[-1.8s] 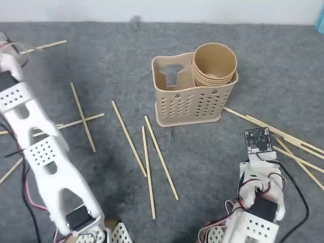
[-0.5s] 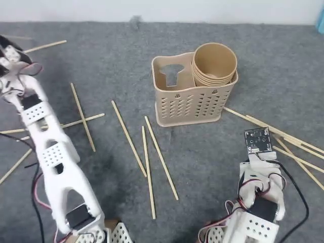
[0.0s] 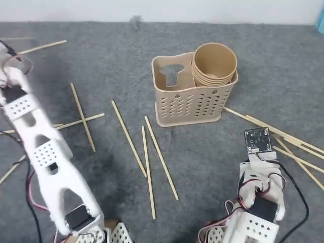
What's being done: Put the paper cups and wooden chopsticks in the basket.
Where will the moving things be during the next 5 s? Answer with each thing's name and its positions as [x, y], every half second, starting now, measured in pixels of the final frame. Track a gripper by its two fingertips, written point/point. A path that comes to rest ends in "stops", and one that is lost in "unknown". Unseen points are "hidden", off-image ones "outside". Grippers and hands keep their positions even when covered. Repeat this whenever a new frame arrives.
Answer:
wooden chopstick: [32, 50] [32, 50] [32, 50] [32, 50] [32, 50] [32, 50] [38, 50] [66, 51] [95, 52] [113, 57] [130, 64]
wooden chopstick: [8, 39] [11, 68] [13, 69] [14, 70] hidden hidden hidden hidden [76, 76] [91, 79] [109, 83]
wooden chopstick: [83, 117] [83, 117] [83, 117] [83, 117] [83, 117] [83, 117] [83, 117] [83, 117] [83, 118] [88, 119] [95, 120]
left gripper: [0, 43]/[2, 41] [7, 71]/[12, 72] [6, 80]/[11, 81] [3, 90]/[8, 91] outside outside outside outside [62, 91]/[66, 94] [77, 92]/[81, 95] [96, 93]/[100, 96]

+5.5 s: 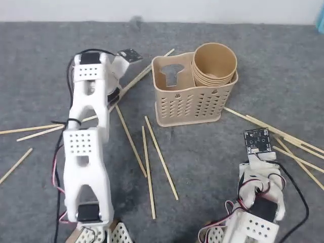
wooden chopstick: [146, 71] [145, 71] [145, 71] [145, 71] [145, 71] [145, 71] [145, 71] [145, 71] [145, 71] [135, 71] [117, 75]
wooden chopstick: [127, 87] [129, 85] [129, 85] [129, 85] [129, 85] [129, 85] [129, 85] [129, 85] [129, 84] [123, 82] [108, 81]
wooden chopstick: [102, 120] [102, 121] [102, 121] [102, 121] [102, 121] [102, 121] [102, 121] [102, 121] [103, 121] [99, 123] [91, 126]
left gripper: [114, 94]/[118, 97] [107, 91]/[118, 102] [91, 100]/[103, 106] [96, 101]/[110, 105] [115, 87]/[128, 94] [125, 82]/[137, 91] [123, 82]/[132, 90] [121, 83]/[128, 89] [125, 83]/[131, 88] [120, 82]/[124, 86] [102, 85]/[106, 89]

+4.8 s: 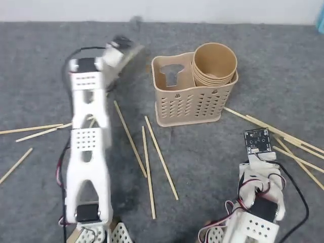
wooden chopstick: [119, 72] [114, 79] [112, 82] stops
wooden chopstick: [110, 80] [104, 82] [102, 70] [106, 58] [134, 49] [159, 50] [166, 57] [170, 65] stops
left gripper: [107, 83]/[111, 87] [94, 89]/[98, 92] [92, 84]/[95, 87] [102, 63]/[107, 63] [132, 49]/[138, 48] [157, 53]/[163, 52] [155, 57]/[166, 57] [147, 61]/[165, 62] [102, 65]/[120, 64] [100, 67]/[117, 66] [101, 78]/[117, 80]

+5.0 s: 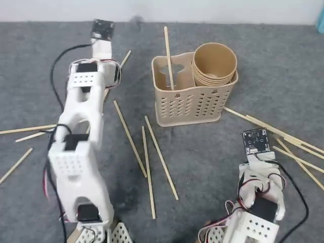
wooden chopstick: [112, 82] [109, 83] [105, 83] [97, 63] [90, 47] [109, 59] [128, 49] [146, 45] [162, 45] [179, 60] [186, 69]
left gripper: [101, 78]/[117, 80] [104, 80]/[113, 82] [104, 79]/[108, 81] [96, 59]/[100, 59] [88, 41]/[93, 42] [109, 44]/[114, 43] [125, 36]/[130, 36] [140, 29]/[146, 29] [157, 34]/[163, 34] [154, 43]/[166, 45] [107, 62]/[124, 62]

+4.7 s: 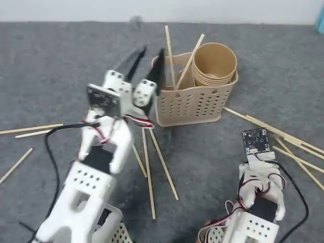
wooden chopstick: [86, 128] [86, 128] [86, 128] [85, 128] [84, 129] [82, 126] [86, 120] [92, 100] [101, 47] [141, 40] [158, 55]
left gripper: [146, 46]/[163, 49] [82, 72]/[98, 70] [82, 94]/[97, 93] [85, 102]/[96, 102] [88, 103]/[93, 103] [86, 99]/[91, 100] [90, 89]/[95, 89] [93, 66]/[99, 66] [84, 17]/[89, 16] [118, 5]/[125, 5] [141, 22]/[151, 22]

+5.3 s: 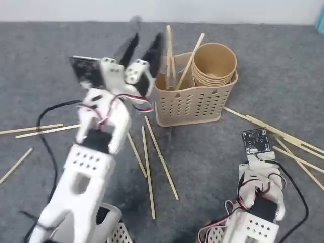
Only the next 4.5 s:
left gripper: [138, 33]/[161, 33] [71, 92]/[79, 89] [86, 131]/[92, 129] [86, 134]/[92, 133] [87, 135]/[93, 134] stops
right gripper: [255, 175]/[260, 175] [255, 175]/[260, 175] [255, 175]/[260, 175] [271, 173]/[276, 174] [294, 165]/[301, 165] [299, 151]/[308, 147] [302, 142]/[312, 136] [304, 143]/[313, 136] [308, 145]/[315, 140] [312, 150]/[317, 145]

